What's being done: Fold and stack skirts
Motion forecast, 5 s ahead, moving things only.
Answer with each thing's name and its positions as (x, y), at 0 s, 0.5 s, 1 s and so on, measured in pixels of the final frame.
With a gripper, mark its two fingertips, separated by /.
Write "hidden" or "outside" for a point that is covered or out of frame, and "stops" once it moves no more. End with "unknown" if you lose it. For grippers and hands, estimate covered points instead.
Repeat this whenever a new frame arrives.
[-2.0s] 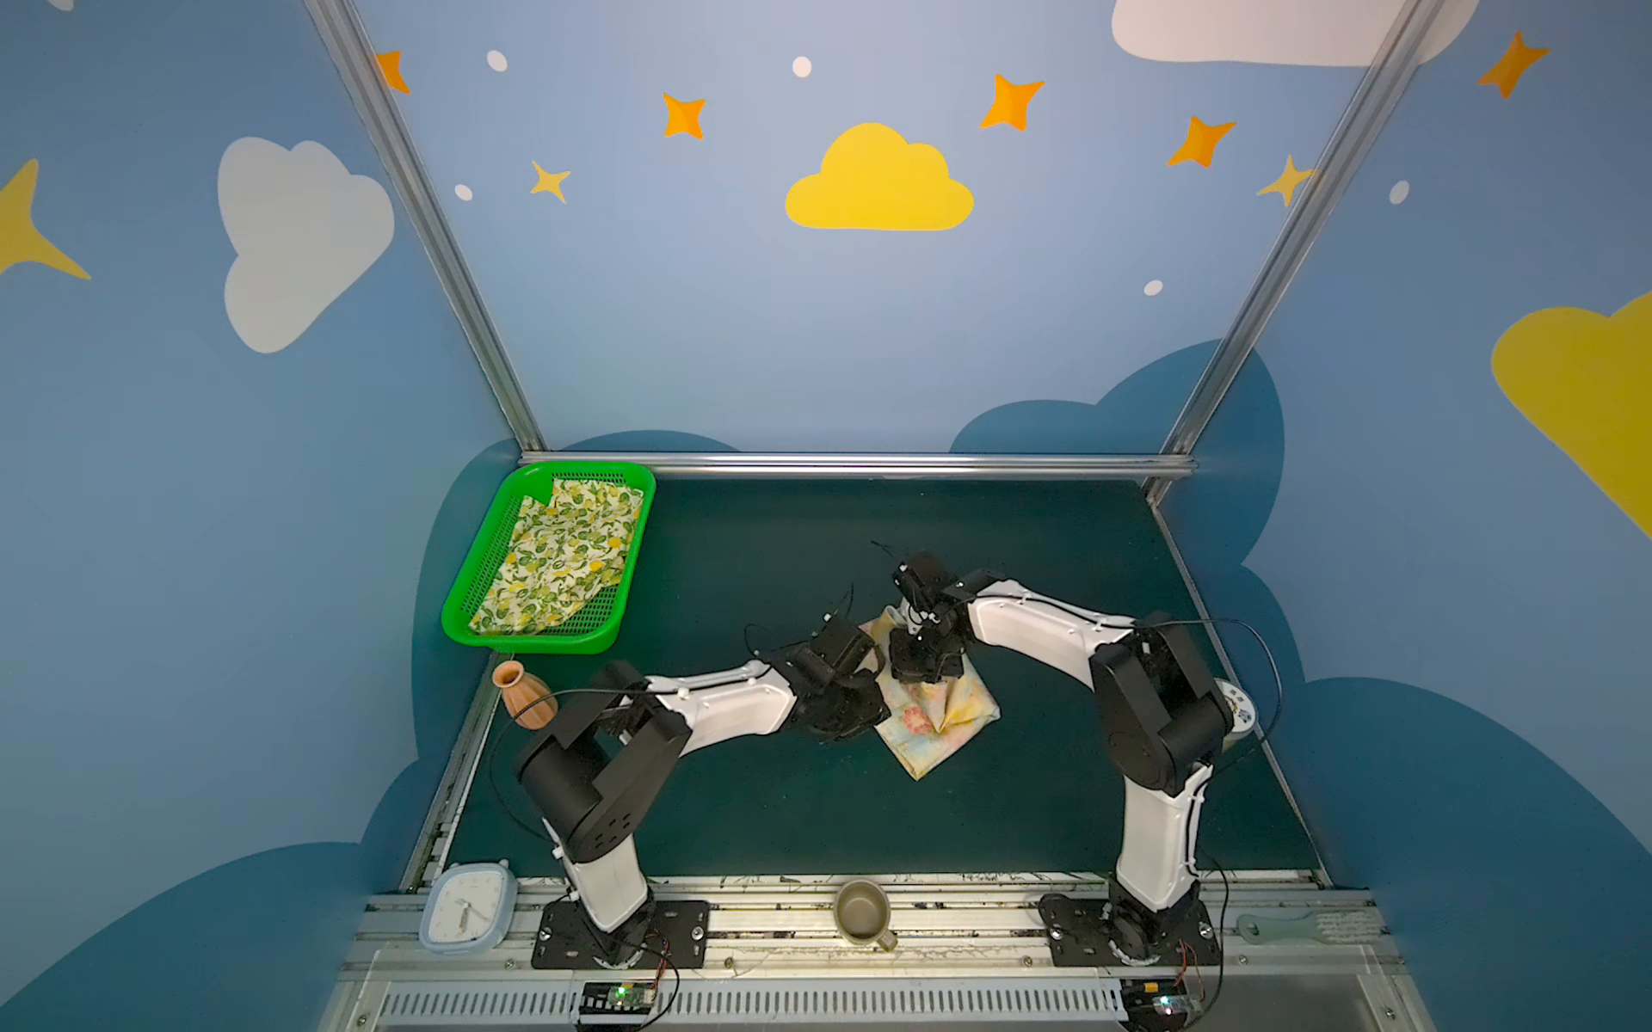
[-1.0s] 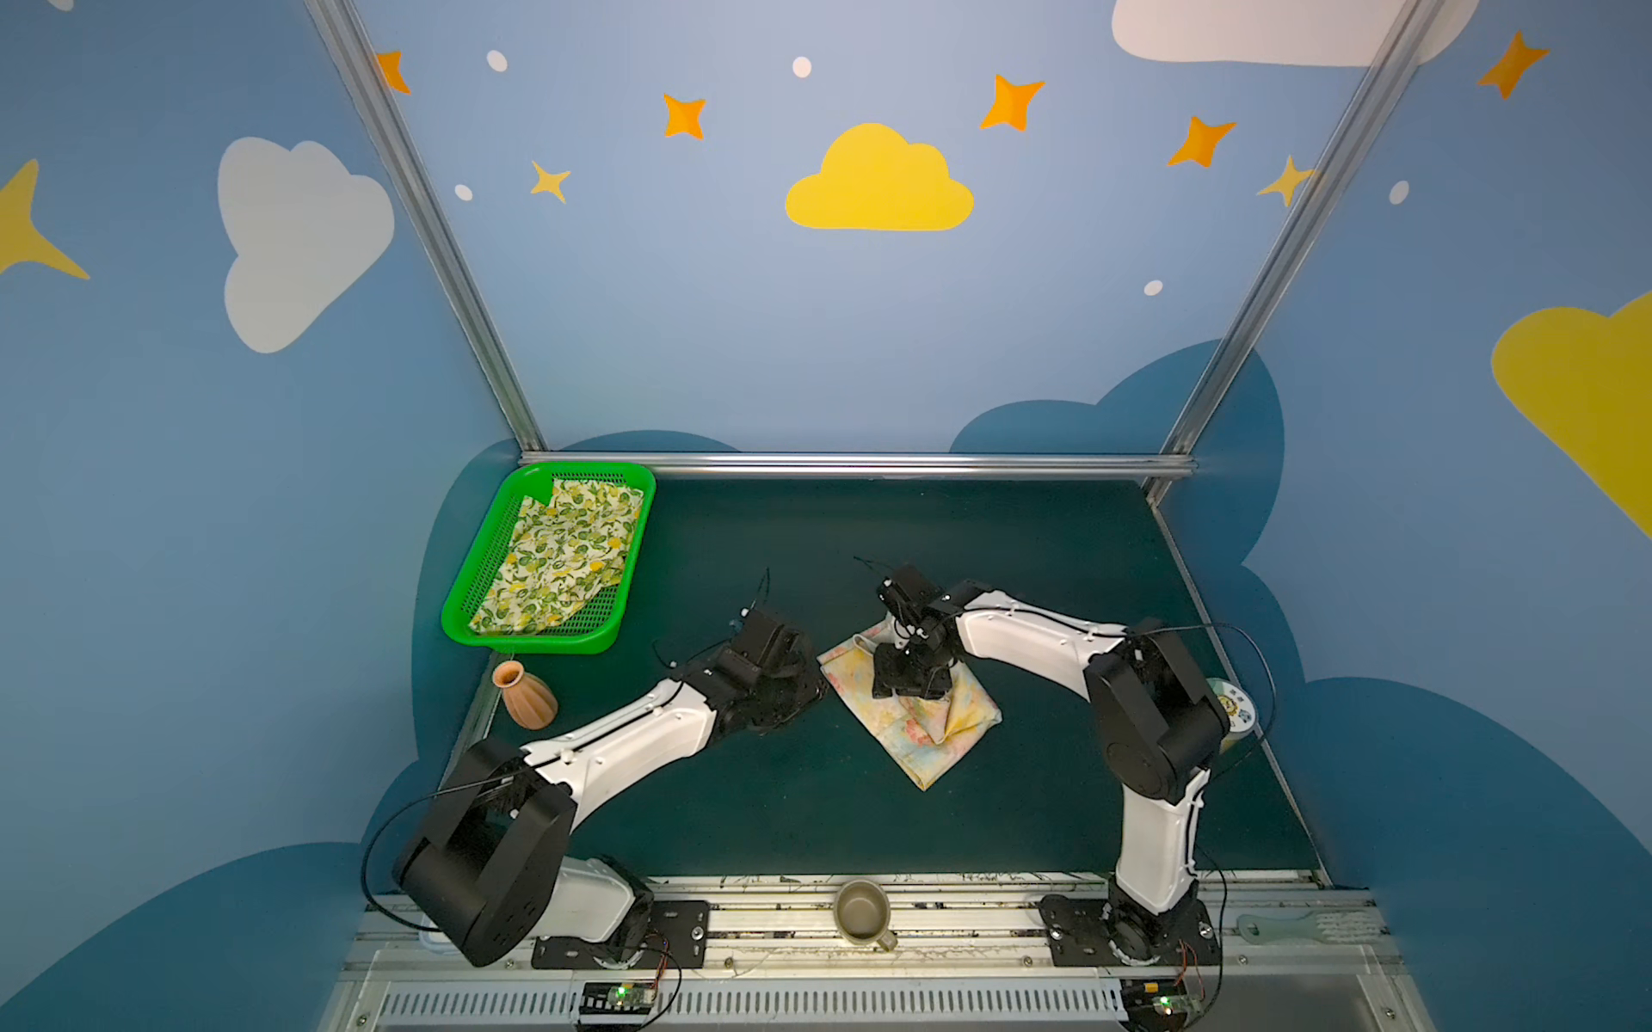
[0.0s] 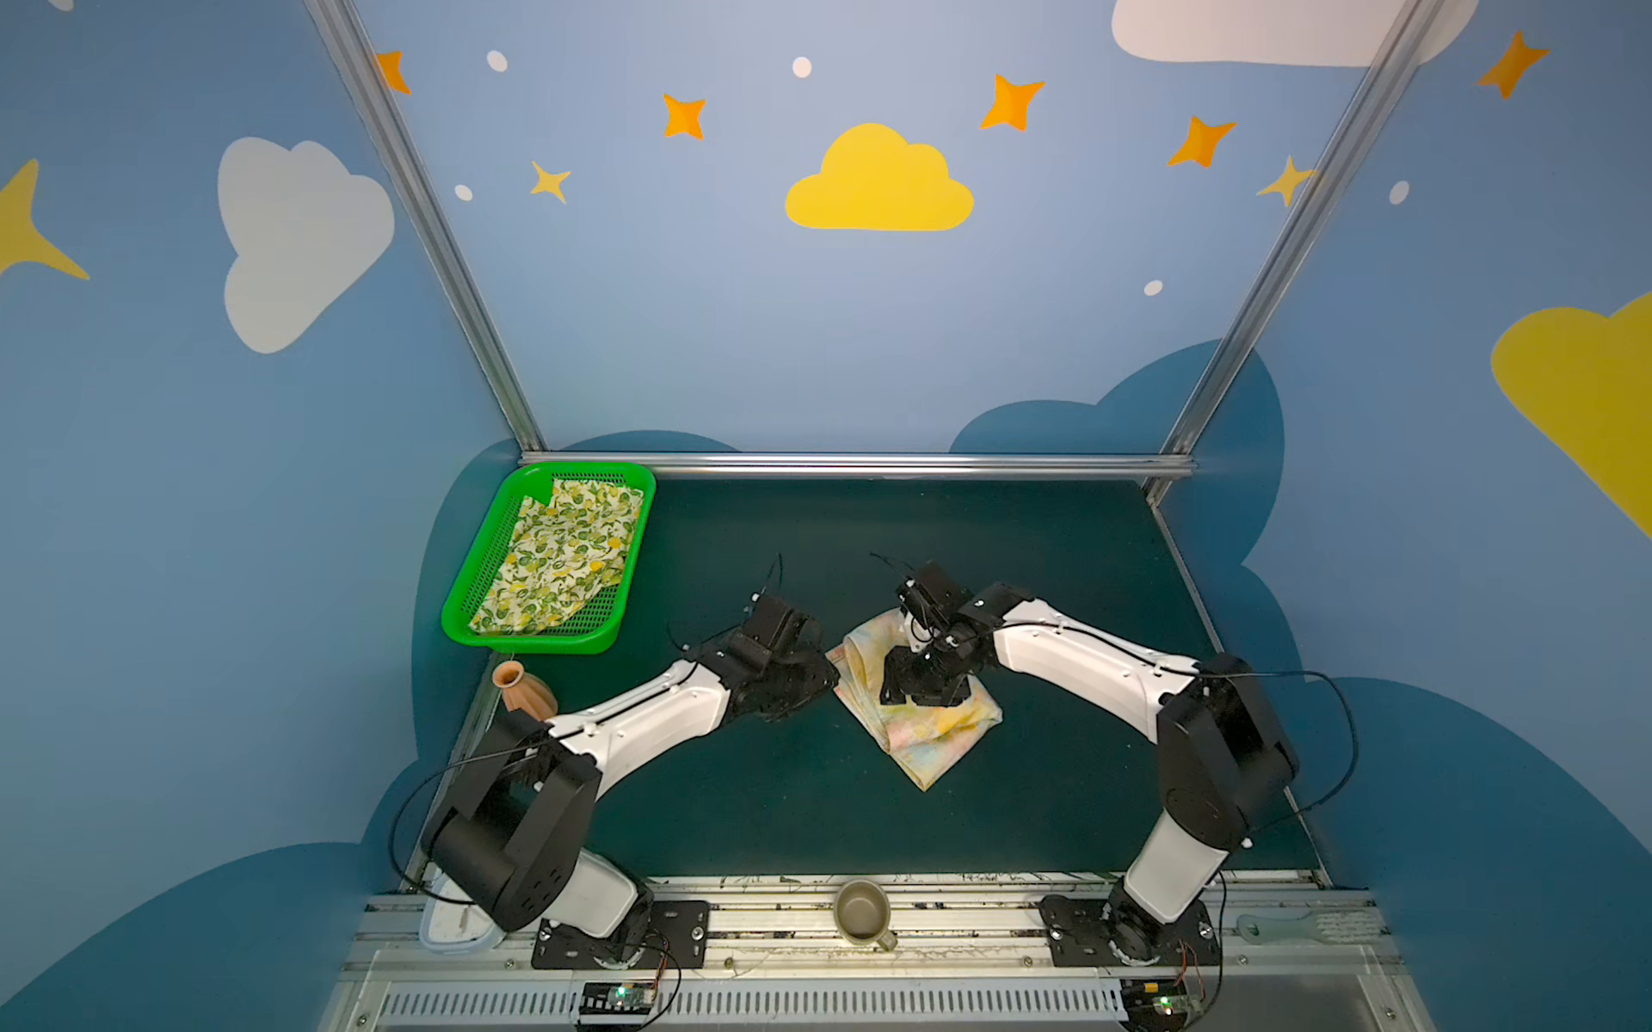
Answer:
robot's left gripper: (809, 697)/(836, 673) (825, 672)/(854, 648) (826, 666)/(853, 642) (832, 657)/(854, 636) (839, 666)/(853, 654) (842, 661)/(858, 648) (879, 643)/(896, 631) (874, 670)/(890, 658) (881, 651)/(896, 640) (866, 624)/(885, 610) (872, 729)/(900, 711)
robot's right gripper: (882, 701)/(914, 703) (880, 728)/(902, 724) (900, 736)/(903, 735) (907, 736)/(907, 736) (911, 738)/(911, 738) (910, 740)/(933, 736) (944, 692)/(957, 694) (951, 714)/(958, 715) (923, 742)/(925, 742) (914, 683)/(919, 684) (929, 644)/(936, 646)

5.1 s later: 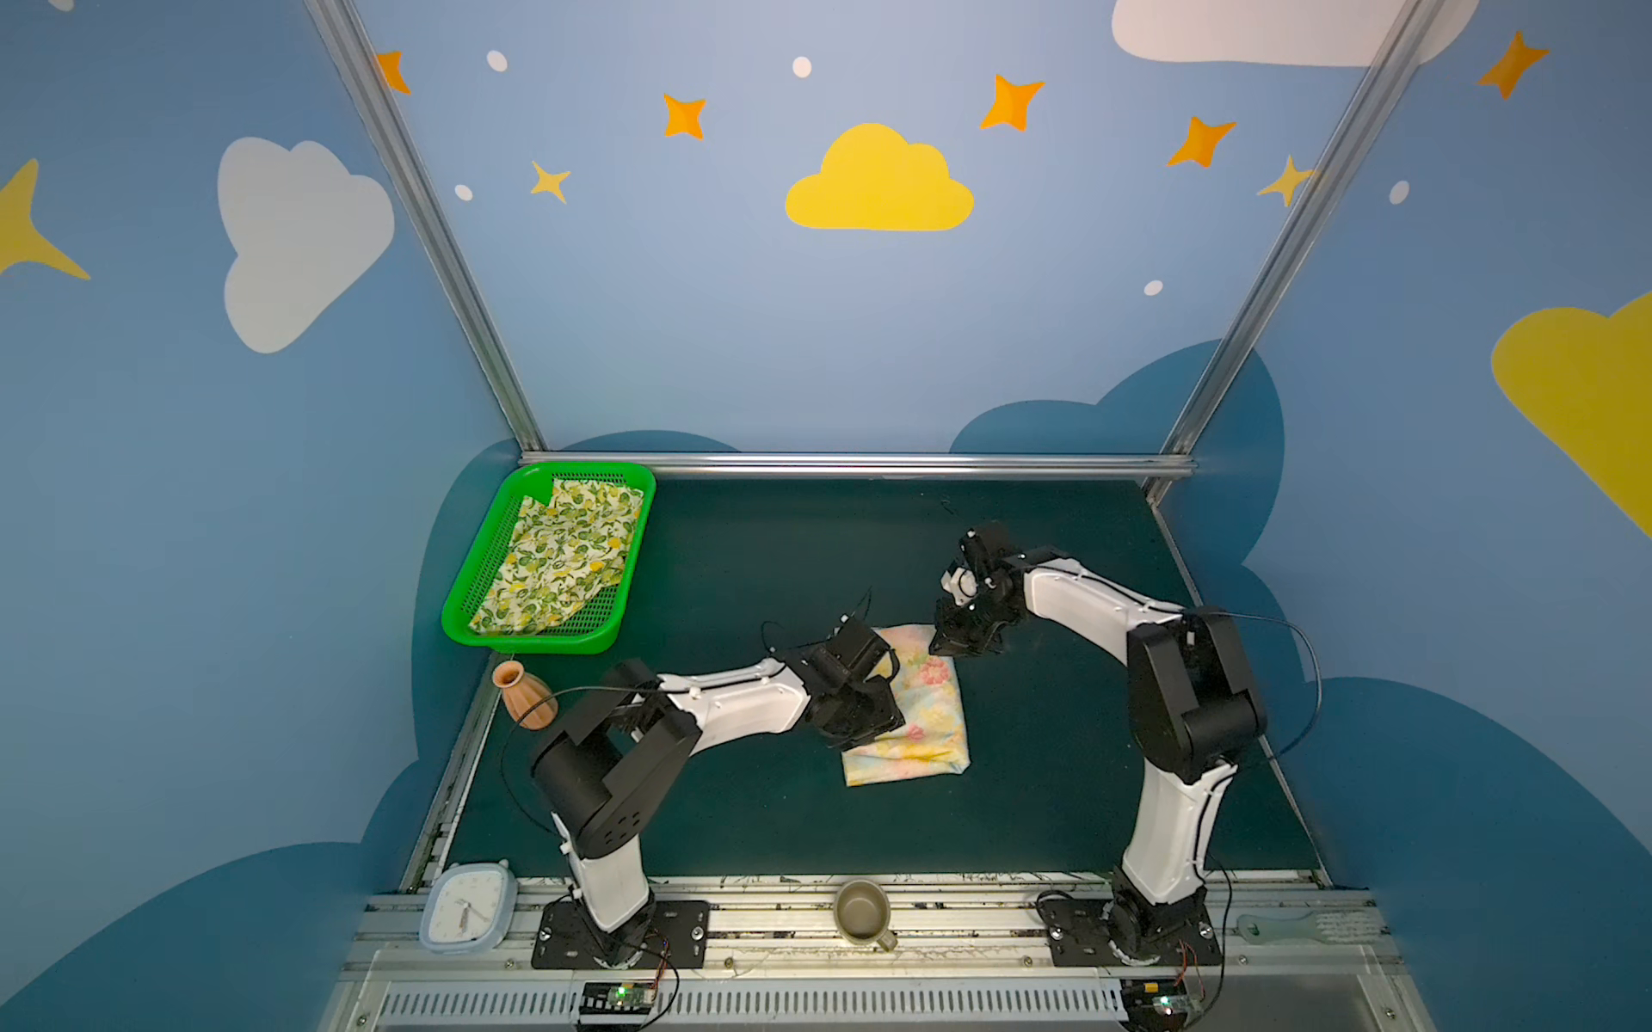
pastel floral skirt: (898, 704) (889, 707) (855, 717) (857, 717) (857, 717) (857, 715) (851, 709) stops
robot's left gripper: (875, 737)/(901, 721) (863, 726)/(887, 709) (812, 678)/(836, 662) (780, 698)/(817, 672) (783, 708)/(805, 693) (789, 699)/(790, 699) (781, 706)/(782, 705) (782, 673)/(787, 669) (771, 663)/(801, 646) (847, 689)/(876, 679) (851, 706)/(877, 697)
robot's right gripper: (930, 651)/(935, 653) (926, 681)/(928, 681) (881, 736)/(882, 736) (897, 664)/(921, 667) (901, 673)/(916, 674) (905, 669)/(905, 669) (900, 673)/(900, 673) (904, 683)/(904, 683) (902, 663)/(930, 670) (903, 699)/(932, 709) (900, 696)/(921, 705)

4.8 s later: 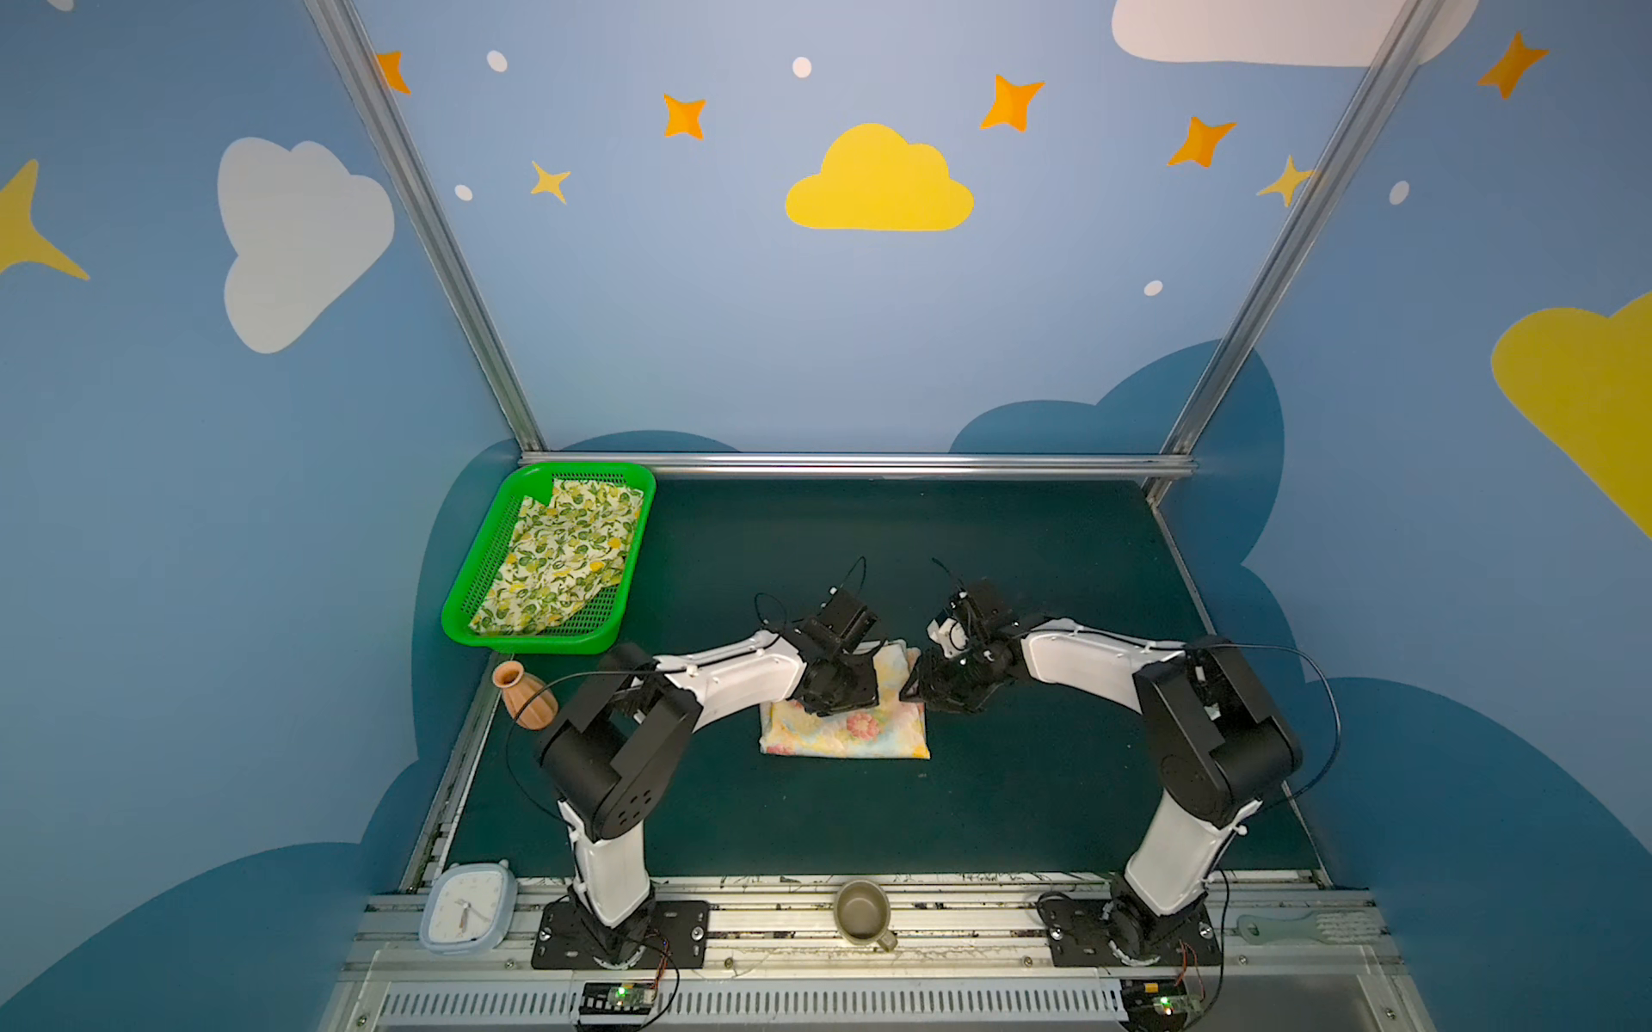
pastel floral skirt: (844, 702) (844, 702) (844, 702) (905, 677) (987, 642) (1049, 615) (1072, 600) stops
robot's left gripper: (849, 704)/(876, 695) (854, 705)/(879, 695) (855, 702)/(880, 692) (816, 660)/(842, 642) (812, 670)/(840, 649) (823, 663)/(850, 642) (838, 650)/(864, 628) (842, 651)/(869, 629) (843, 649)/(870, 627) (819, 620)/(846, 599) (638, 573)/(667, 534)
robot's right gripper: (901, 698)/(924, 706) (896, 694)/(914, 701) (906, 697)/(906, 697) (961, 654)/(961, 654) (1048, 625)/(1048, 625) (1105, 608)/(1105, 608) (1129, 580)/(1129, 580) (1133, 582)/(1133, 582) (1130, 575)/(1145, 588) (1128, 539)/(1147, 551) (969, 583)/(988, 587)

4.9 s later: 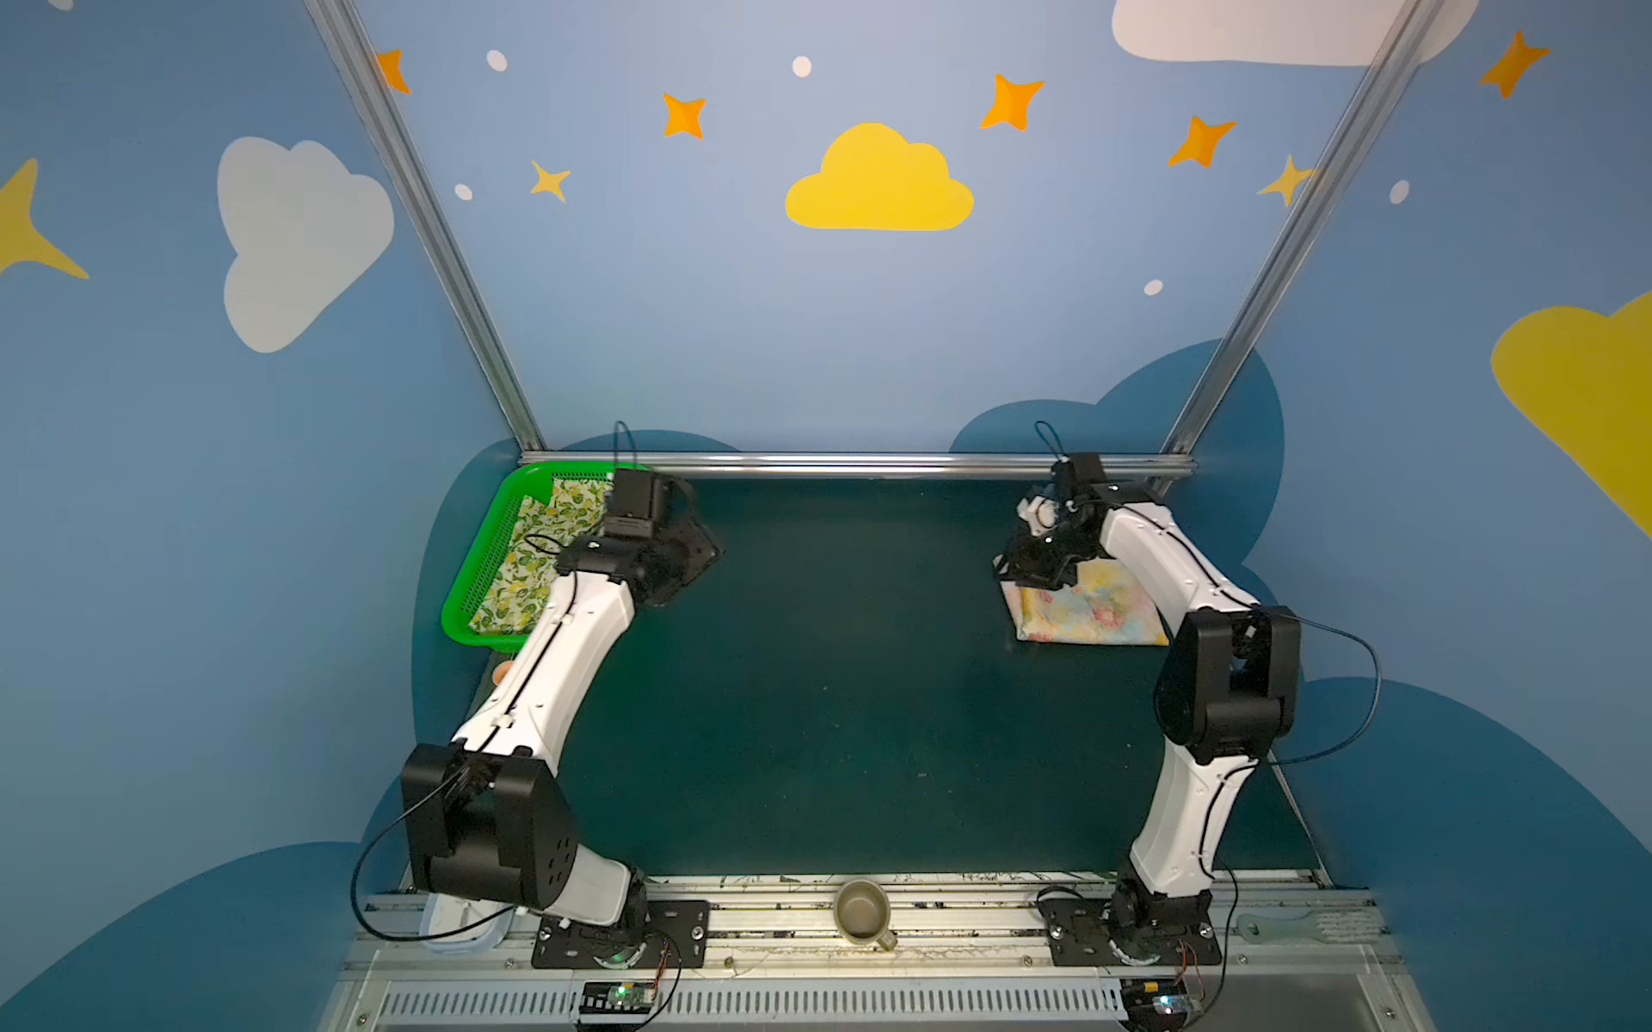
robot's left gripper: (682, 576)/(712, 542) (546, 593)/(573, 545) (523, 575)/(554, 533) (537, 581)/(567, 546) (546, 591)/(575, 560) (562, 584)/(565, 582) (568, 557)/(568, 557) (559, 573)/(595, 534) (562, 578)/(597, 540) (580, 566)/(580, 565) (569, 536)/(569, 535)
robot's right gripper: (997, 576)/(1016, 582) (931, 596)/(949, 598) (935, 596)/(955, 599) (937, 589)/(957, 592) (937, 587)/(956, 590) (932, 587)/(950, 592) stops

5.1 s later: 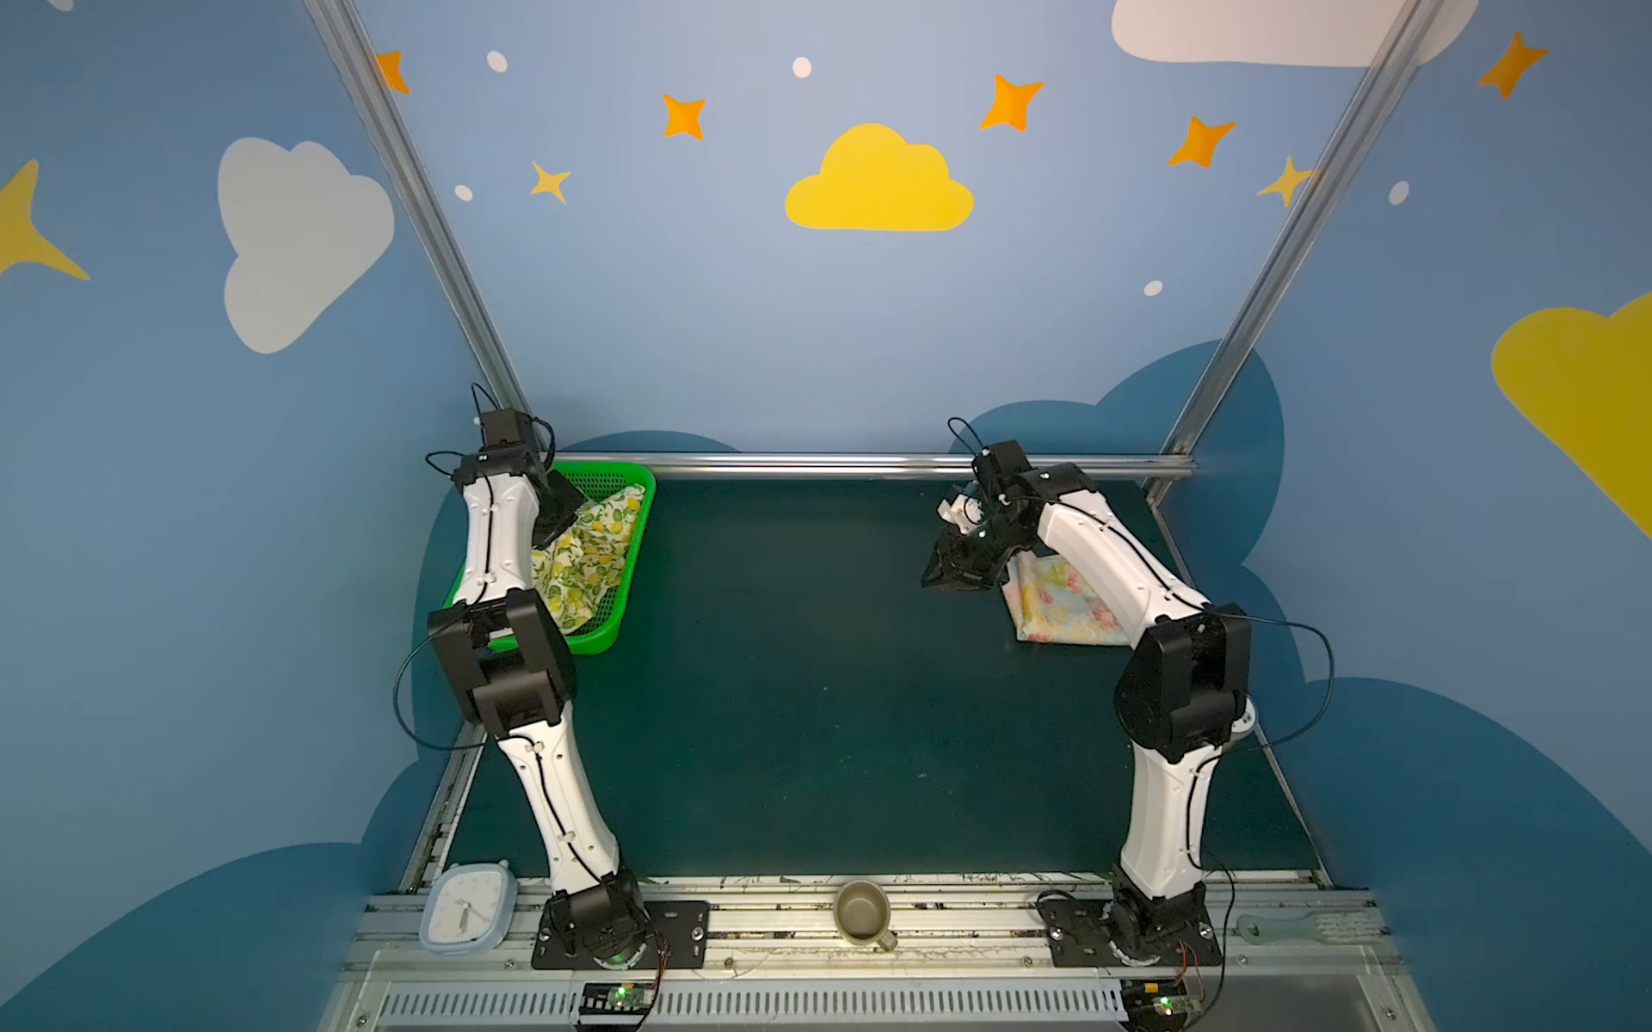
lemon print skirt: (570, 555) (583, 470) (736, 426) (911, 524) (872, 627) stops
robot's left gripper: (564, 523)/(564, 522) (555, 361)/(556, 361) (707, 305)/(707, 304) (892, 438)/(892, 438) (814, 637)/(837, 617) (782, 600)/(818, 569) (825, 542)/(859, 518) (834, 562)/(867, 540) (838, 564)/(870, 545) (843, 570)/(851, 566) (832, 561)/(832, 560)
robot's right gripper: (923, 582)/(940, 587) (926, 573)/(942, 578) (935, 581)/(951, 585) (971, 587)/(987, 592) (967, 606)/(983, 612) (954, 598)/(974, 606) (962, 606)/(982, 616) (957, 604)/(976, 615) (958, 614)/(975, 624) (959, 614)/(975, 623) (940, 616)/(959, 624)

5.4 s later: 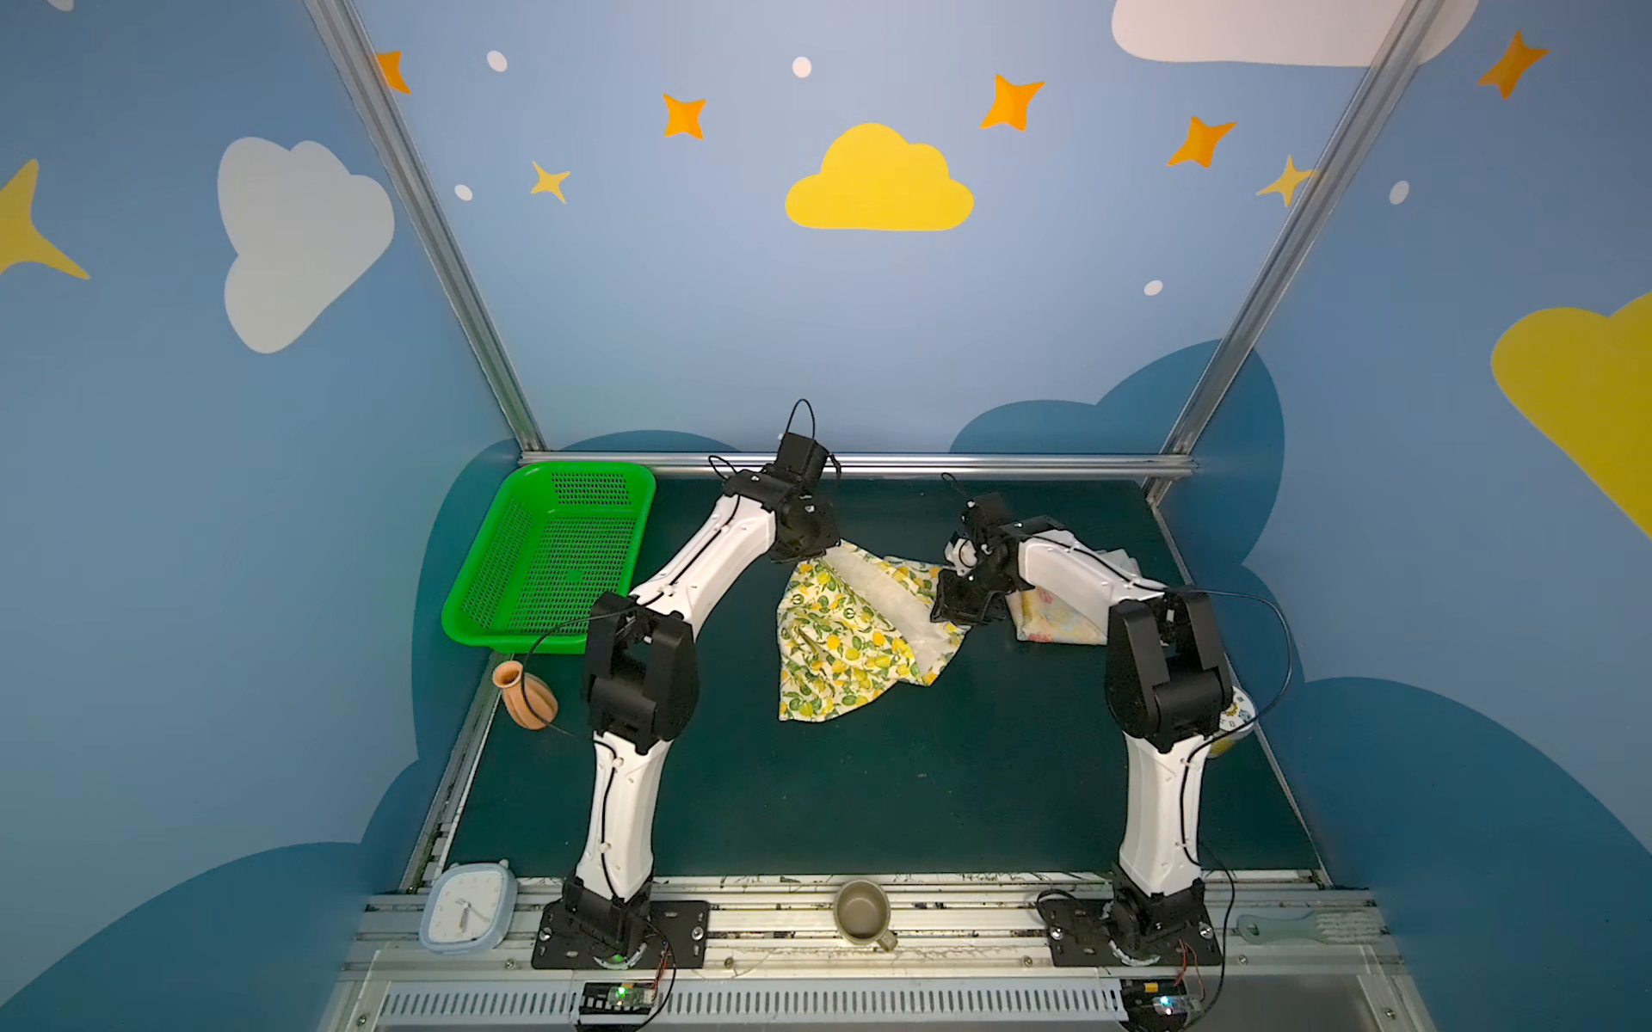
lemon print skirt: (862, 630) (859, 586) (909, 498) (852, 519) (862, 495) (862, 594) (868, 620) stops
robot's left gripper: (819, 546)/(819, 546) (785, 514)/(786, 514) (754, 401)/(754, 401) (738, 423)/(738, 423) (749, 401)/(749, 401) (729, 613)/(740, 603) (716, 645)/(753, 611) (741, 542)/(769, 515) (741, 540)/(764, 514) (746, 548)/(767, 523) (755, 542)/(766, 526)
robot's right gripper: (932, 618)/(949, 622) (940, 584)/(940, 584) (989, 433)/(989, 433) (983, 436)/(983, 436) (984, 410)/(984, 410) (972, 600)/(972, 600) (953, 635)/(978, 637) (977, 538)/(993, 548) (964, 531)/(977, 543) (943, 530)/(957, 543) (931, 521)/(944, 534)

